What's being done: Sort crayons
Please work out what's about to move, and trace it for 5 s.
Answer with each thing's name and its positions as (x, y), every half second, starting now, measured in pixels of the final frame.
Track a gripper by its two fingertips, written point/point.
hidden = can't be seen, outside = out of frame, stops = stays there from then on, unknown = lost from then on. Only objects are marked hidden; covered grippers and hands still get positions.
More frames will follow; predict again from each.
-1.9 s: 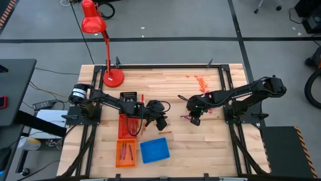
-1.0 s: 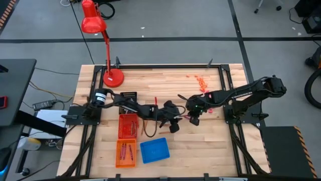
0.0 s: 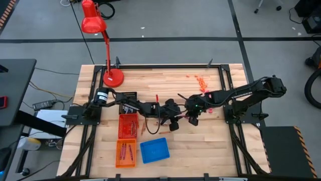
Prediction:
purple crayon: (185, 116) (184, 116) (182, 117) (176, 117) (170, 116) hidden hidden hidden hidden hidden hidden
robot's left gripper: (182, 114)/(182, 118) (181, 114)/(181, 117) (181, 117)/(181, 118) (176, 121)/(176, 122) (162, 118)/(163, 119) (145, 144)/(146, 145) (130, 156)/(132, 156) (133, 157)/(135, 157) (132, 153)/(133, 153) (129, 153)/(131, 153) (126, 156)/(131, 157)
robot's right gripper: (186, 116)/(186, 115) (184, 116)/(184, 115) (184, 118)/(184, 116) (185, 111)/(186, 107) (187, 101)/(188, 98) (184, 101)/(185, 97) stops

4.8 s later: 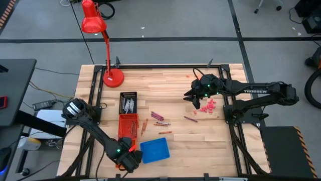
purple crayon: (191, 119) (191, 119) (191, 119) (191, 119) (191, 119) (191, 119) (191, 119) (190, 120) (188, 121) (183, 119) (182, 114)
robot's left gripper: (127, 155)/(131, 156) (132, 151)/(137, 153) (150, 124)/(153, 128) (155, 107)/(159, 110) (167, 102)/(169, 107) (167, 102)/(169, 107) (166, 106)/(168, 110) (164, 110)/(166, 115) (165, 114)/(167, 119) (169, 117)/(170, 122) (168, 115)/(170, 120)
robot's right gripper: (183, 99)/(184, 95) (183, 99)/(184, 96) (188, 106)/(189, 102) (194, 116)/(194, 112) (195, 120)/(196, 116) (194, 122)/(195, 118) (196, 125)/(197, 121) (196, 123)/(196, 122) (195, 122)/(195, 121) (189, 122)/(189, 122) (190, 117)/(190, 116)

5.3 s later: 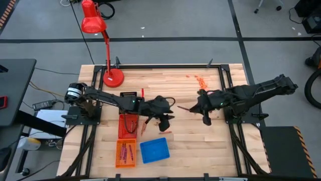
purple crayon: (184, 108) (186, 100) (186, 93) (186, 86) (180, 90) (179, 90) (175, 95) (170, 103) hidden hidden hidden
robot's left gripper: (173, 112)/(174, 117) (184, 96)/(185, 100) (184, 89)/(185, 92) (184, 89)/(185, 92) (183, 87)/(185, 91) (183, 87)/(184, 89) (182, 90)/(183, 91) (164, 120)/(164, 120) (139, 147)/(140, 147) (130, 150)/(131, 151) (129, 151)/(130, 151)
robot's right gripper: (190, 111)/(190, 111) (193, 99)/(193, 99) (189, 99)/(189, 98) (189, 93)/(189, 92) (184, 96)/(184, 95) (183, 95)/(183, 94) (184, 98)/(184, 94) (187, 100)/(188, 96) (183, 103)/(184, 99) (181, 102)/(182, 98) (181, 102)/(182, 98)

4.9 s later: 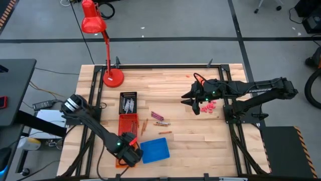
robot's left gripper: (129, 151)/(130, 151) (128, 151)/(129, 151) (124, 154)/(128, 155) (132, 147)/(135, 148) (147, 125)/(150, 127) (155, 115)/(157, 118) (157, 108)/(157, 112) (158, 110)/(158, 113) stops

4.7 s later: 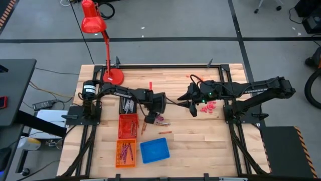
robot's left gripper: (159, 112)/(158, 115) (159, 112)/(158, 115) (158, 112)/(157, 115) (158, 114)/(157, 116) (157, 115)/(157, 116) (160, 114)/(160, 114) (148, 127)/(149, 128) (133, 149)/(133, 149) (126, 151)/(127, 152) (125, 149)/(127, 150) (126, 151)/(130, 153)
robot's right gripper: (177, 104)/(178, 100) (177, 103)/(178, 99) (177, 103)/(178, 99) (177, 103)/(177, 99) (177, 102)/(177, 98) (182, 87)/(184, 83) (186, 82)/(188, 78) (182, 83)/(184, 79) (180, 87)/(182, 83) stops

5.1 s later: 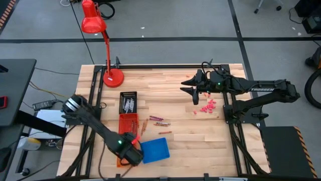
purple crayon: (156, 118) (156, 118) (156, 118) (156, 118) (156, 118) (156, 118) (157, 117) (158, 114) (158, 111) stops
robot's left gripper: (127, 151)/(131, 154) (139, 134)/(142, 137) (150, 116)/(152, 119) (158, 107)/(157, 111) (157, 112)/(157, 115) (156, 115)/(155, 118) (158, 113)/(157, 117) (159, 108)/(158, 111) (160, 105)/(160, 108) (158, 107)/(157, 109) (158, 108)/(158, 108)
robot's right gripper: (180, 88)/(181, 83) (179, 91)/(180, 87) (179, 93)/(180, 88) (178, 97)/(178, 92) stops

